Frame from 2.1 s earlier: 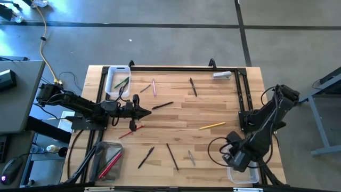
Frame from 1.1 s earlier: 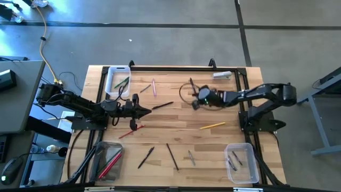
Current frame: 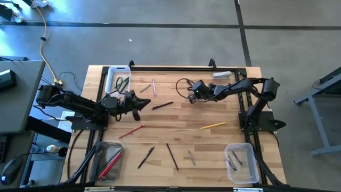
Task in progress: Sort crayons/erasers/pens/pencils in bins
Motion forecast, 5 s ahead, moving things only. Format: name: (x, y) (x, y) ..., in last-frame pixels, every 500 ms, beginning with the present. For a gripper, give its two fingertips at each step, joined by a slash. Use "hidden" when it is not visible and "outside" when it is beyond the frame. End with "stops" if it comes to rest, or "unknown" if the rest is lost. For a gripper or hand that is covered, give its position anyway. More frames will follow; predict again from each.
black pen: (193, 87) (184, 94) (175, 100) (175, 106) (174, 110) (174, 111) (161, 99) hidden (125, 85) stops
robot's left gripper: (151, 101)/(151, 101) (152, 103)/(152, 103) (167, 102)/(167, 106) (171, 99)/(171, 105) (174, 105)/(174, 110) (174, 107)/(173, 108) (164, 96)/(164, 98) (137, 73)/(137, 74) (132, 67)/(132, 68) (125, 72)/(126, 73) (125, 75)/(126, 76)
robot's right gripper: (195, 93)/(195, 93) (184, 98)/(184, 98) (178, 104)/(178, 104) (179, 111)/(179, 111) (178, 113)/(178, 113) (177, 117)/(177, 113) (176, 119)/(176, 111) (176, 116)/(176, 115) stops

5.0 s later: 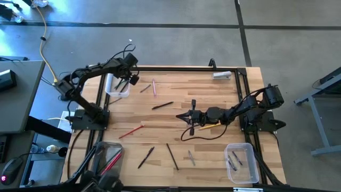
gray crayon: (115, 101) hidden hidden hidden (115, 101) (115, 101) (115, 101) (123, 115) (128, 128) hidden hidden
red pencil: (132, 132) (132, 132) (132, 132) (132, 132) (132, 132) (132, 132) (132, 132) (132, 132) (132, 132) (132, 132) (135, 138)
robot's left gripper: (125, 75)/(126, 76) (124, 75)/(127, 78) (124, 81)/(125, 83) (118, 102)/(118, 102) (118, 100)/(118, 100) (117, 99)/(117, 99) (118, 100)/(118, 100) (124, 107)/(124, 107) (132, 121)/(132, 121) (134, 130)/(135, 132) (133, 127)/(134, 129)

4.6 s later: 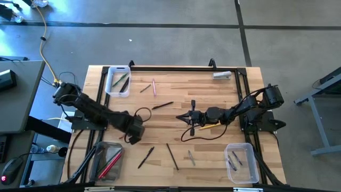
gray crayon: hidden hidden hidden hidden hidden (167, 114) (167, 114) (167, 113) (171, 113) (197, 125) (217, 152)
red pencil: (132, 132) (135, 140) (137, 145) stops
robot's left gripper: (133, 128)/(134, 130) (133, 127)/(134, 129) (133, 127)/(134, 128) (137, 127)/(137, 127) (151, 123)/(151, 123) (168, 112)/(168, 112) (169, 110)/(169, 110) (169, 108)/(169, 109) (163, 103)/(163, 108) (156, 104)/(156, 104) (156, 105)/(156, 105)
robot's right gripper: (176, 118)/(176, 118) (176, 118)/(176, 118) (176, 118)/(176, 118) (176, 118)/(176, 118) (176, 120)/(176, 120) (174, 119)/(173, 117) (165, 117)/(165, 111) (164, 114)/(164, 114) (169, 114)/(169, 113) (196, 129)/(196, 128) (221, 153)/(221, 153)

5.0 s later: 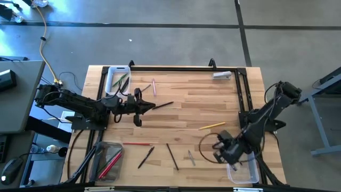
gray crayon: (217, 152) hidden hidden hidden hidden hidden hidden (233, 159) stops
robot's left gripper: (156, 105)/(156, 105) (156, 105)/(156, 106) (156, 105)/(156, 105) (156, 105)/(156, 105) (156, 106)/(156, 106) (156, 106)/(156, 106) (156, 107)/(156, 107) (157, 120)/(157, 120) (150, 136)/(150, 136) (150, 144)/(150, 147) (150, 142)/(149, 146)
robot's right gripper: (221, 153)/(221, 153) (239, 163)/(239, 163) (239, 162)/(239, 162) (239, 161)/(240, 160) (243, 164)/(246, 161) (226, 149)/(226, 149) (203, 137)/(203, 137) (184, 126)/(184, 126) (181, 117)/(181, 117) (181, 121)/(181, 121) (181, 122)/(181, 122)

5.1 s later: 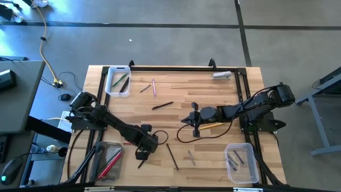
red pencil: (137, 144) (137, 143) hidden hidden hidden (136, 151) (136, 151) (136, 151) (135, 151) (133, 150) (139, 147)
robot's left gripper: (149, 142)/(149, 146) (150, 142)/(150, 142) (156, 135)/(156, 135) (150, 136)/(150, 136) (129, 147)/(129, 147) (134, 141)/(134, 141) (138, 132)/(141, 135) (137, 133)/(140, 135) (137, 135)/(139, 137) (140, 135)/(140, 136) (150, 134)/(150, 134)

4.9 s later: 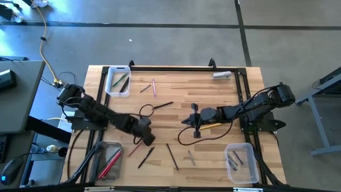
red pencil: (139, 146) (140, 151) (116, 155) (104, 165) (108, 166) stops
robot's left gripper: (149, 134)/(149, 134) (151, 136)/(151, 136) (128, 145)/(128, 145) (117, 148)/(117, 148) (116, 147)/(118, 148) (123, 142)/(123, 144) (154, 133)/(154, 133) (158, 118)/(158, 118) (148, 107)/(148, 107) (149, 106)/(149, 106) (149, 104)/(149, 104)
robot's right gripper: (181, 123)/(181, 123) (182, 123)/(182, 123) (182, 123)/(182, 123) (181, 123)/(181, 123) (181, 123)/(181, 123) (181, 122)/(181, 122) (180, 122)/(180, 122) (177, 119)/(177, 119) (172, 112)/(172, 112) (168, 108)/(169, 105) (169, 106)/(170, 101)

